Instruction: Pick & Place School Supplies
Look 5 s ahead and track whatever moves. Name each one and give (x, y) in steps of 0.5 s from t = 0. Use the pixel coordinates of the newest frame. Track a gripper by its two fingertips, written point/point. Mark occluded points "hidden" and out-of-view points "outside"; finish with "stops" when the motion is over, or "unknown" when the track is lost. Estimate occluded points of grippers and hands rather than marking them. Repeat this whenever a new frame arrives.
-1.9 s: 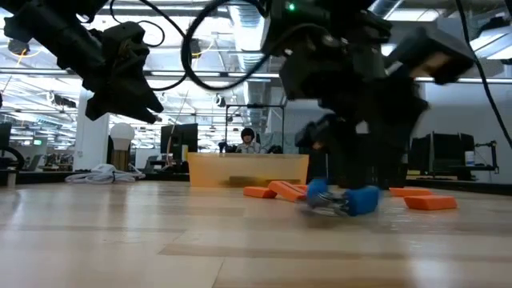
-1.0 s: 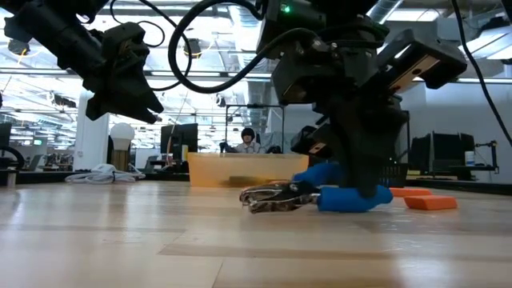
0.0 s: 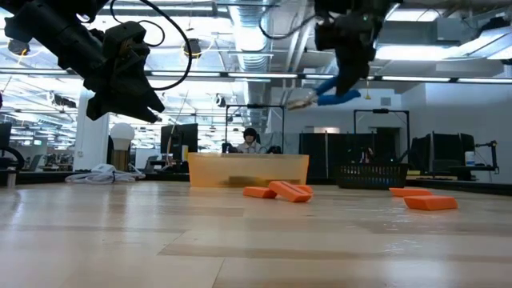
blue-handled pliers: (325, 94) (357, 129) (376, 158) (374, 158) (373, 169) stops
robot's left gripper: (158, 121)/(164, 111) (158, 121)/(164, 111) (158, 121)/(164, 111) (158, 121)/(164, 111) (158, 121)/(164, 111) (189, 67)/(192, 51) (259, 47)/(262, 37) (240, 107)/(237, 96) (244, 120)/(232, 115) (271, 135)/(257, 130) (284, 156)/(270, 155)
robot's right gripper: (340, 96)/(340, 96) (366, 127)/(366, 127) (385, 159)/(385, 159) (376, 155)/(376, 155) (370, 144)/(375, 153) (371, 86)/(369, 102) (398, 29)/(391, 45) outside outside outside outside

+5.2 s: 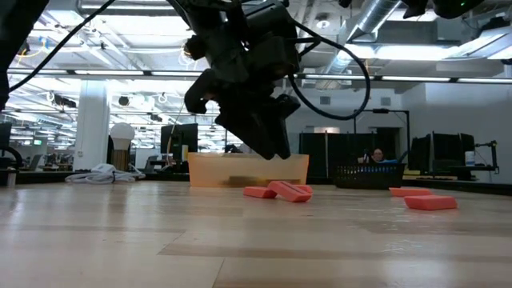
pink eraser: (289, 191) (289, 191) (289, 191) (295, 191) (302, 137) (307, 46) hidden hidden hidden hidden hidden
robot's left gripper: (284, 156)/(269, 156) (286, 175)/(272, 176) (291, 178)/(276, 179) (283, 200)/(276, 201) (318, 153)/(315, 153) (321, 41)/(321, 35) outside outside outside stops

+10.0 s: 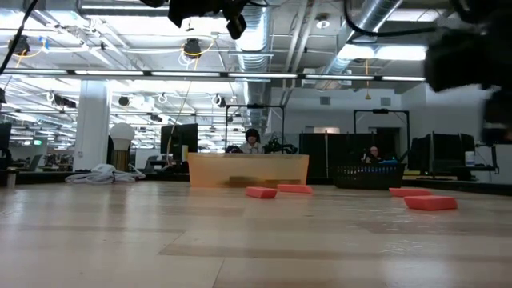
robot's left gripper: outside outside outside (294, 47)/(294, 47) (303, 73)/(303, 73) (289, 95)/(289, 94) (267, 113)/(267, 113) (254, 119)/(254, 119) stops
robot's right gripper: outside (364, 70)/(366, 93) (371, 126)/(371, 127) (390, 154)/(390, 154) (406, 161)/(406, 161) (414, 176)/(414, 176) (413, 177)/(413, 177) (420, 184)/(420, 184) (416, 185)/(416, 185) (407, 180)/(407, 180) (417, 190)/(417, 190)

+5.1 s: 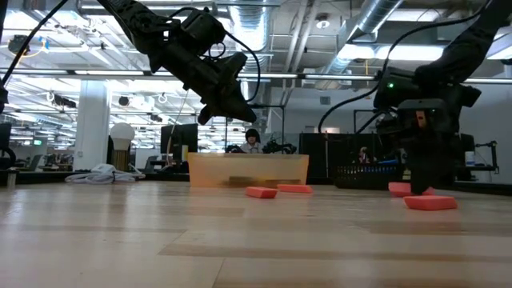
pink eraser: (411, 190) (409, 192) (402, 191) (401, 191) (401, 190) (402, 189) (398, 191) (396, 191) (396, 191) (398, 190) (401, 188)
robot's right gripper: (420, 196)/(420, 196) (411, 194)/(411, 194) (383, 162)/(383, 162) (406, 187)/(406, 187) (405, 189)/(405, 189) (405, 191)/(405, 191) (406, 191)/(406, 191) (385, 163)/(385, 163) (394, 180)/(394, 180) (399, 185)/(399, 185) (407, 187)/(407, 187)

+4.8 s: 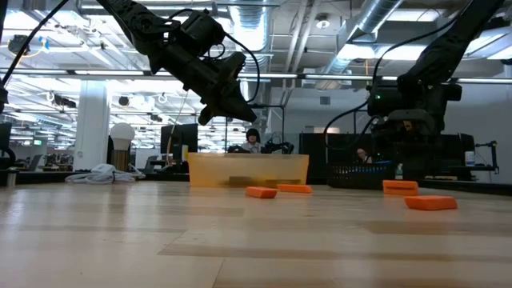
pink eraser: (401, 188) (401, 188) (401, 188) (401, 188) (401, 188) (400, 187) (398, 184) (396, 180) (409, 142) (435, 74) hidden
robot's right gripper: (407, 187)/(407, 187) (406, 189)/(406, 189) (398, 148)/(398, 148) (396, 130)/(405, 146) (401, 154)/(411, 165) (392, 167)/(404, 176) (395, 173)/(405, 180) (409, 196)/(412, 198) (378, 145)/(379, 147) (489, 72)/(488, 75) outside

